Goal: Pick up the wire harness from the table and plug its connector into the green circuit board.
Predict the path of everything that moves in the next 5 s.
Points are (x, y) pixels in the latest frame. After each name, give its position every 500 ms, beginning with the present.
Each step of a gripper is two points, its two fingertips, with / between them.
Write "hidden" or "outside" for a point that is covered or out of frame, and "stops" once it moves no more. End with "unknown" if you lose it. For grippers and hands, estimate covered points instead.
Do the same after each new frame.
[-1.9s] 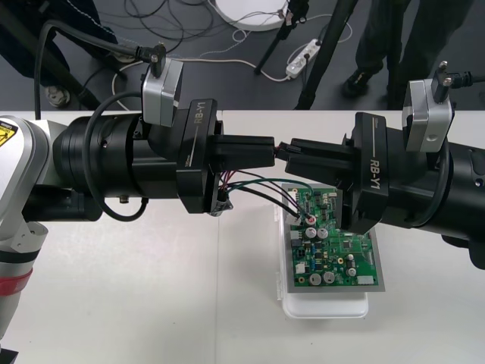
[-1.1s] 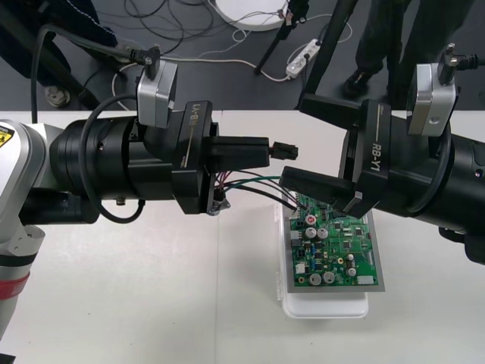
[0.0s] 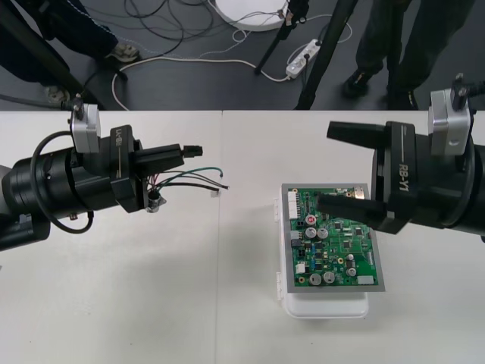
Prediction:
wire harness with black connector: (184, 180) (173, 206) (186, 221) (206, 227) (223, 234) (237, 240) (244, 244) (249, 246) (250, 248) stops
robot's left gripper: (179, 160)/(179, 158) (167, 189)/(167, 187) (182, 211)/(182, 209) (204, 223)/(204, 221) (223, 233)/(223, 231) (237, 240)/(238, 238) (246, 245)/(246, 243) (250, 244)/(250, 243) (256, 248)/(256, 246) (263, 246)/(263, 244) (268, 250)/(268, 248)
robot's right gripper: (318, 196)/(327, 133) (376, 234)/(371, 174) (422, 270)/(415, 213) (461, 279)/(448, 224) (478, 282)/(461, 228) (455, 259)/(449, 208) (437, 257)/(429, 208) (421, 257)/(412, 209) (412, 260)/(401, 211) (406, 261)/(398, 212) (400, 262)/(392, 213)

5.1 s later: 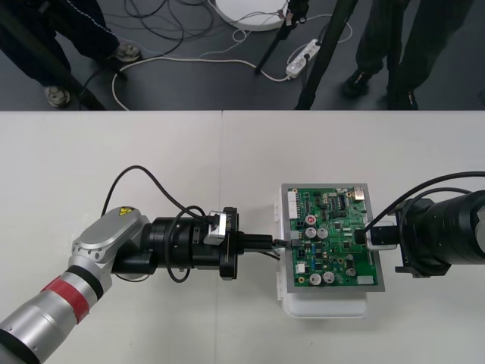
robot's left gripper: (268, 249)/(268, 247) (268, 247)/(268, 245) (271, 250)/(271, 248) (271, 249)/(271, 247) (271, 247)/(271, 246) (271, 248)/(271, 246) (274, 249)/(274, 247) (276, 249)/(276, 247) (276, 249)/(276, 247) (276, 256)/(275, 235) (276, 263)/(272, 214)
robot's right gripper: (397, 261)/(390, 213) (386, 263)/(382, 215) (382, 265)/(376, 217) (379, 268)/(372, 219) (377, 268)/(371, 220) (377, 268)/(370, 220) (376, 268)/(370, 220) (376, 268)/(370, 220) (376, 268)/(370, 220) (376, 268)/(370, 220) (379, 266)/(373, 218)

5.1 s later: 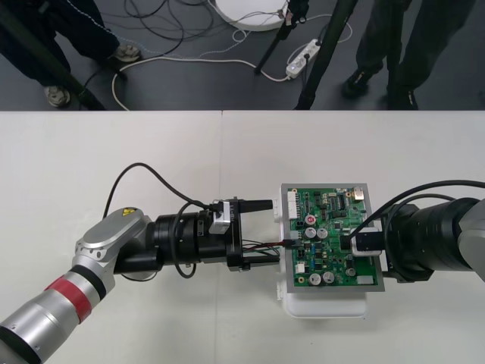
robot's left gripper: (274, 261)/(269, 212) (246, 254)/(242, 207) (191, 240)/(185, 196) (136, 251)/(136, 204) (84, 245)/(87, 195) (54, 232)/(65, 177) (43, 222)/(57, 160) (32, 217)/(52, 150) (29, 220)/(51, 154) (34, 228)/(54, 166) (35, 232)/(55, 172)
robot's right gripper: (382, 266)/(375, 217) (411, 262)/(400, 214) (444, 246)/(431, 193) (461, 242)/(447, 183) (479, 267)/(462, 201) (455, 266)/(442, 202) (446, 263)/(435, 197) (446, 262)/(435, 195) (451, 269)/(437, 202) (458, 273)/(442, 205) (459, 272)/(442, 205)

